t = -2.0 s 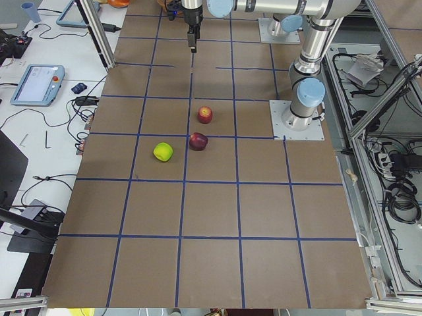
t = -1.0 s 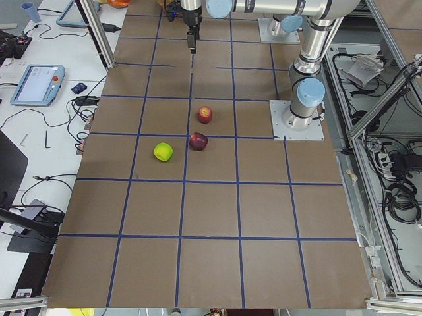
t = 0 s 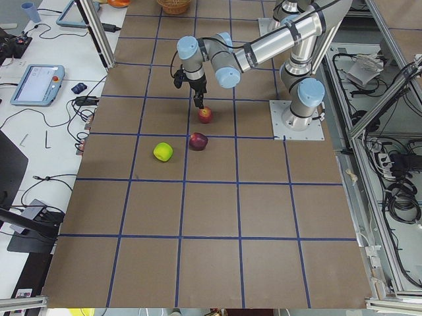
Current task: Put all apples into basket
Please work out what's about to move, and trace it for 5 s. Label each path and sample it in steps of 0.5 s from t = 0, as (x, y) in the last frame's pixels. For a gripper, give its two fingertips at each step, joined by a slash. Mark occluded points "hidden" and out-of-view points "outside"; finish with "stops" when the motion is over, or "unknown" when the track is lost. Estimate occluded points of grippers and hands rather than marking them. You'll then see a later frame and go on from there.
red-yellow apple: (205, 115) (204, 112) (203, 109) (202, 104) (200, 82) (198, 63) (197, 63) (197, 63) (196, 63) (196, 63) (193, 57)
robot's left gripper: (202, 107)/(205, 93) (206, 118)/(208, 104) (208, 120)/(210, 106) (202, 102)/(204, 92) (201, 68)/(202, 58) (202, 65)/(203, 53) (192, 78)/(194, 64) (186, 120)/(191, 105) (195, 147)/(202, 131) (198, 149)/(203, 133) (195, 148)/(199, 133)
robot's right gripper: outside outside outside outside outside outside outside (192, 27)/(193, 18) (192, 59)/(193, 49) (197, 67)/(198, 57) (195, 69)/(196, 61)

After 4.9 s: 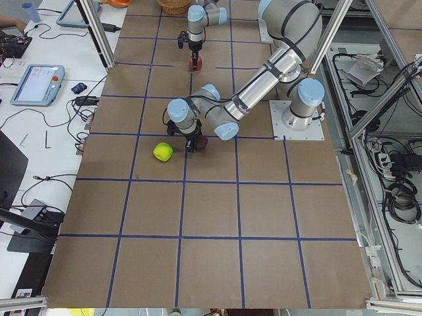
red-yellow apple: (196, 63) (187, 44) hidden hidden hidden (171, 1) stops
dark red apple: (198, 141) (194, 128) (196, 98) (199, 65) (199, 62) (199, 63) (199, 63) (199, 63) (199, 63) (199, 63) hidden
green apple: (163, 151) (163, 151) (163, 151) (163, 151) (163, 151) (163, 151) (163, 151) (163, 151) (163, 151) (163, 151) (167, 133)
robot's left gripper: (196, 149)/(201, 133) (192, 135)/(196, 122) (195, 95)/(196, 83) (200, 67)/(198, 57) (199, 65)/(196, 53) (190, 75)/(189, 62) (182, 104)/(184, 89) (175, 134)/(181, 118) (161, 151)/(171, 136) (162, 158)/(171, 144) (163, 150)/(170, 140)
robot's right gripper: (196, 69)/(197, 60) (186, 51)/(188, 43) (178, 11)/(180, 4) outside outside outside (180, 27)/(182, 19) (193, 53)/(195, 44) (201, 66)/(197, 57) (201, 71)/(197, 62) (195, 66)/(192, 58)

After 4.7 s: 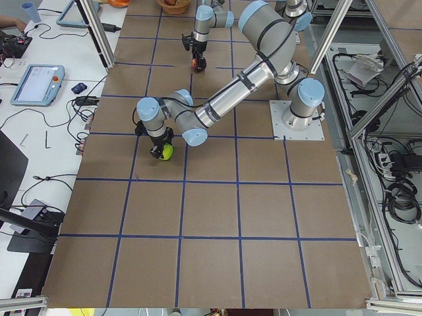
green apple: (163, 151) (171, 120) (178, 89) (184, 73) (189, 65) (191, 60) (190, 60) (190, 60) (190, 60) (188, 57) (186, 54)
robot's left gripper: (162, 158)/(171, 145) (166, 138)/(173, 127) (178, 100)/(182, 89) (188, 67)/(188, 57) (192, 62)/(190, 52) (189, 62)/(186, 49) (181, 68)/(183, 54) (180, 60)/(184, 47) stops
robot's right gripper: (199, 71)/(195, 64) (186, 50)/(185, 43) (175, 10)/(176, 3) outside outside outside (177, 12)/(178, 5) (188, 42)/(189, 33) (188, 60)/(190, 51) (194, 68)/(193, 58) (191, 63)/(190, 55)

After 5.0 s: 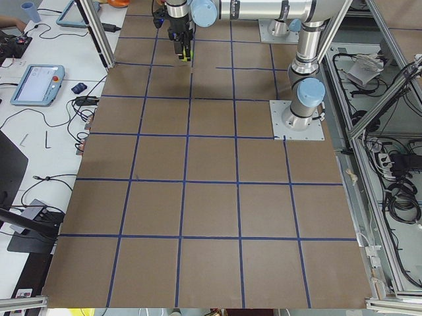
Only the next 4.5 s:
robot's right gripper: (191, 63)/(190, 55) (175, 25)/(178, 18) outside outside outside outside outside outside outside outside

